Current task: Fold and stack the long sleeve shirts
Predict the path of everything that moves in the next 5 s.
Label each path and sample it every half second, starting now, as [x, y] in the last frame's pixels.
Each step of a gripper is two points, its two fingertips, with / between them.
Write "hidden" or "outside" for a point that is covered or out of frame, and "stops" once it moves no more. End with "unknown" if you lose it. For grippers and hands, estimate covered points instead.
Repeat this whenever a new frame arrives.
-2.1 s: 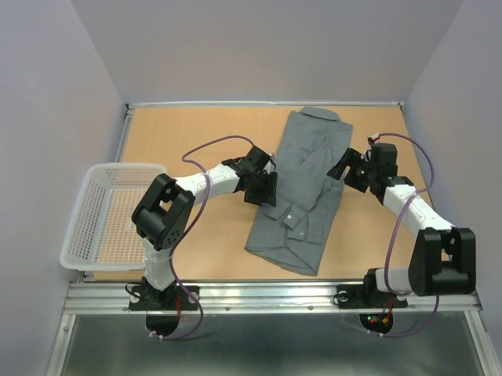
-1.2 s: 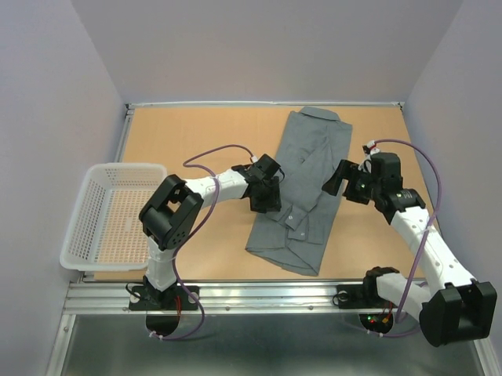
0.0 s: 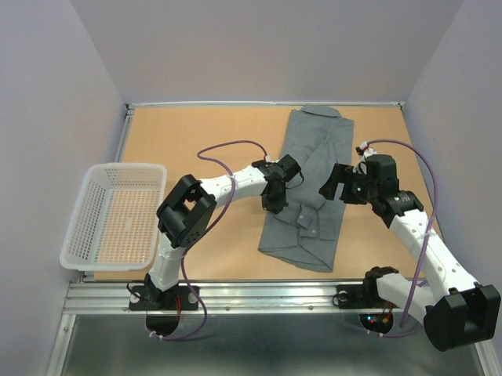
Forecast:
grey long sleeve shirt: [310, 189] [310, 189] [310, 189] [310, 189] [310, 189] [310, 190] [296, 191] [292, 190] [291, 184] [290, 177] [290, 172]
robot's left gripper: [277, 213]/[277, 213] [282, 219]/[282, 219] [280, 224]/[280, 224] [275, 207]/[292, 208] [291, 199]/[298, 201] [289, 204]/[294, 206] [276, 213]/[286, 215] [264, 182]/[284, 181] [253, 213]/[267, 212] [259, 199]/[271, 198] [240, 195]/[263, 192]
robot's right gripper: [319, 191]/[340, 194] [317, 196]/[338, 198] [320, 194]/[341, 198] [319, 171]/[337, 178] [312, 147]/[315, 150] [322, 153]/[324, 156] [298, 148]/[303, 153] [319, 139]/[336, 147] [307, 212]/[320, 215] [309, 197]/[319, 198] [313, 182]/[334, 187]

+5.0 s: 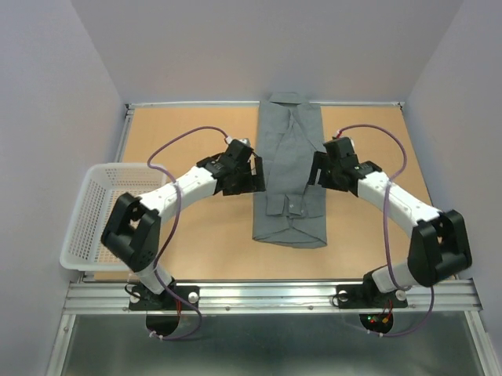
grey long sleeve shirt: [290, 172] [290, 172] [290, 172] [290, 172] [290, 172] [291, 172] [291, 172] [291, 173] [293, 174] [299, 178] [295, 175]
robot's left gripper: [241, 193]/[264, 190] [242, 235]/[261, 232] [248, 236]/[266, 233] [246, 222]/[266, 217] [257, 212]/[273, 209] [260, 211]/[269, 209] [264, 212]/[265, 211] [262, 213]/[272, 211] [270, 213]/[274, 212] [271, 218]/[271, 218] [261, 241]/[261, 241]
robot's right gripper: [312, 180]/[333, 184] [319, 227]/[334, 234] [317, 232]/[329, 240] [320, 220]/[335, 231] [315, 208]/[329, 217] [316, 207]/[323, 211] [320, 212]/[321, 212] [320, 212]/[321, 213] [321, 214]/[321, 214] [324, 221]/[324, 221] [323, 234]/[323, 234]

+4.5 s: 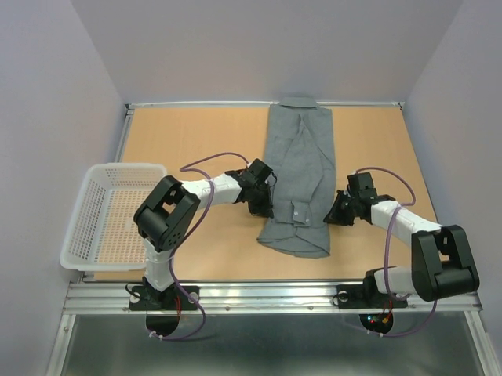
grey long sleeve shirt: [299, 178] [295, 175] [291, 171] [288, 162] [287, 152] [286, 151] [285, 151] [285, 151] [285, 151] [286, 149] [287, 144]
robot's left gripper: [271, 218]/[271, 218] [261, 241]/[261, 241] [260, 206]/[260, 206] [258, 189]/[258, 189] [259, 170]/[259, 170] [259, 165]/[260, 165] [249, 154]/[268, 147] [235, 166]/[255, 162] [240, 192]/[258, 188] [252, 192]/[259, 191] [264, 161]/[264, 161]
robot's right gripper: [324, 221]/[324, 221] [323, 233]/[323, 233] [318, 202]/[318, 202] [314, 186]/[314, 186] [315, 170]/[315, 170] [313, 167]/[315, 168] [313, 149]/[328, 159] [314, 186]/[329, 195] [307, 187]/[317, 196] [307, 192]/[309, 194] [310, 159]/[310, 159]

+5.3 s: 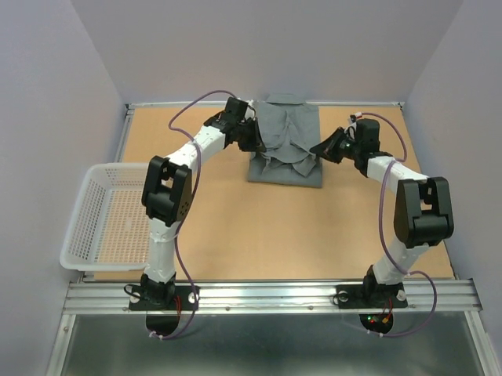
grey long sleeve shirt: [286, 142] [286, 142] [286, 142] [286, 142] [286, 142] [286, 142] [281, 158] [278, 164] stops
robot's left gripper: [266, 151]/[266, 151] [265, 152]/[272, 150] [269, 135]/[283, 127] [265, 117]/[277, 107] [247, 152]/[262, 146] [244, 171]/[257, 167] [247, 184]/[249, 183] [230, 195]/[250, 190] [276, 203]/[281, 202] [270, 214]/[271, 213] [257, 215]/[258, 214]
robot's right gripper: [311, 150]/[311, 150] [312, 147]/[315, 152] [314, 117]/[321, 133] [322, 112]/[333, 127] [310, 148]/[322, 152] [301, 170]/[307, 173] [302, 190]/[307, 193] [294, 193]/[301, 197] [285, 196]/[290, 200] [284, 205]/[288, 209] [295, 204]/[299, 208]

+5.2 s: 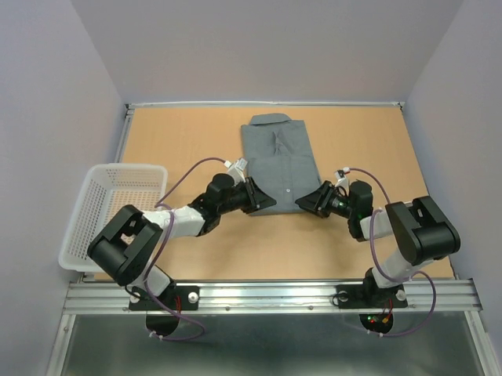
grey long sleeve shirt: [280, 166] [280, 166] [281, 166] [278, 161] [278, 161] [278, 161] [277, 159] [277, 158] [276, 158] [268, 182] [266, 186]
robot's left gripper: [273, 201]/[274, 201] [272, 211]/[274, 210] [264, 207]/[265, 206] [239, 184]/[246, 182] [217, 188]/[236, 179] [241, 184]/[255, 179] [248, 178]/[261, 176] [222, 161]/[240, 158] [207, 174]/[231, 166] [195, 188]/[219, 179] [185, 194]/[207, 181]
robot's right gripper: [295, 201]/[298, 204] [299, 197]/[302, 201] [304, 201]/[307, 205] [299, 213]/[304, 216] [301, 170]/[309, 171] [297, 195]/[301, 194] [276, 219]/[279, 218] [261, 221]/[264, 219] [285, 189]/[290, 187] [254, 216]/[258, 214] [228, 219]/[244, 210]

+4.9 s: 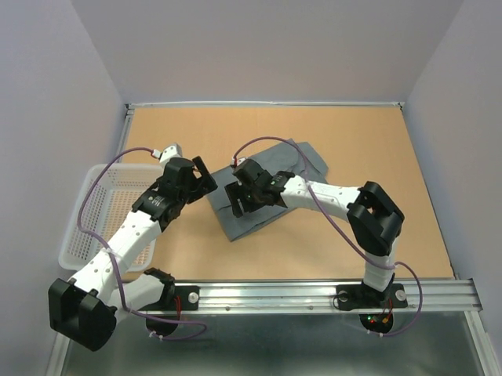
grey long sleeve shirt: [267, 186] [266, 186] [266, 186] [268, 183] [270, 180] [269, 180] [264, 182] [257, 185] [252, 187] [253, 189] [261, 188]
robot's left gripper: [190, 193]/[212, 181] [185, 202]/[206, 188] [187, 200]/[208, 186] [196, 199]/[215, 184] [208, 202]/[224, 185] [215, 203]/[225, 192] [216, 194]/[217, 193] [209, 188]/[210, 188] [209, 182]/[209, 182] [228, 179]/[229, 179] [247, 180]/[247, 180]
robot's right gripper: [234, 214]/[251, 206] [224, 238]/[235, 229] [235, 229]/[235, 229] [234, 217]/[234, 217] [230, 209]/[230, 209] [229, 210]/[229, 210] [233, 203]/[242, 200] [259, 184]/[261, 184] [242, 195]/[243, 196] [227, 206]/[229, 206] [231, 198]/[239, 200]

